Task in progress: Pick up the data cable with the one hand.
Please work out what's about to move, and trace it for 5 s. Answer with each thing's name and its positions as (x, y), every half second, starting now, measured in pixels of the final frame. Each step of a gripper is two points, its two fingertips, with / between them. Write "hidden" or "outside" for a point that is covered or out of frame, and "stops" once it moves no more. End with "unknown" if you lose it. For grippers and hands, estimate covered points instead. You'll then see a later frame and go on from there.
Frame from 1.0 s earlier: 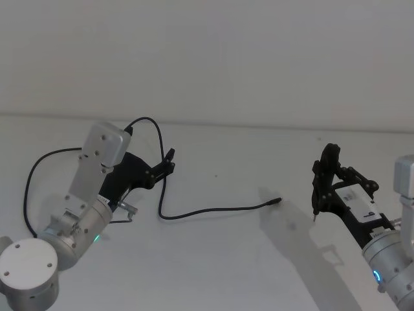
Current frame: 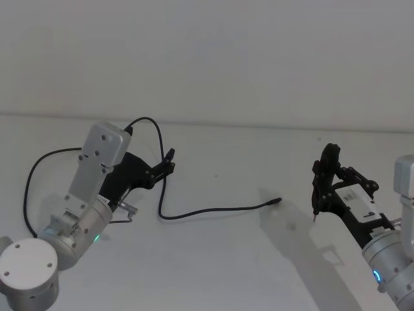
left gripper: (131, 128)/(173, 150) (131, 128)/(173, 150) (131, 128)/(173, 150) (137, 129)/(178, 156) (156, 139)/(190, 175) (176, 156)/(204, 195) (197, 174)/(220, 215) (211, 180)/(230, 222) (220, 181)/(237, 220) (227, 182)/(242, 218) (231, 185)/(243, 215)

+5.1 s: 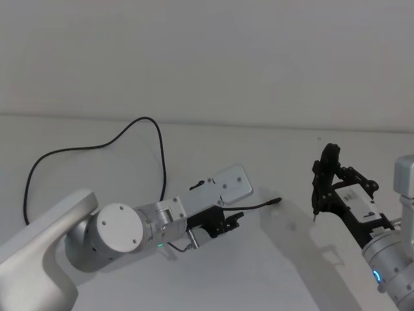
black screwdriver-style tester pen: (324, 178) (324, 178) (324, 178) (336, 155) (338, 136) (323, 130) (309, 132) (302, 135) (298, 136) (297, 134) (297, 132)
left gripper: (232, 185)/(243, 214) (236, 200)/(239, 205) (236, 201)/(238, 205) (236, 194)/(238, 199) (227, 195)/(229, 201) (221, 197)/(223, 204) (219, 198)/(221, 205) stops
right gripper: (317, 164)/(335, 165) (317, 164)/(335, 165) (317, 164)/(335, 165) (328, 142)/(347, 143) (330, 122)/(348, 123) (316, 115)/(334, 118) (301, 118)/(318, 120) (295, 121)/(312, 123) (291, 122)/(308, 124) (290, 120)/(307, 121) (290, 118)/(306, 119)

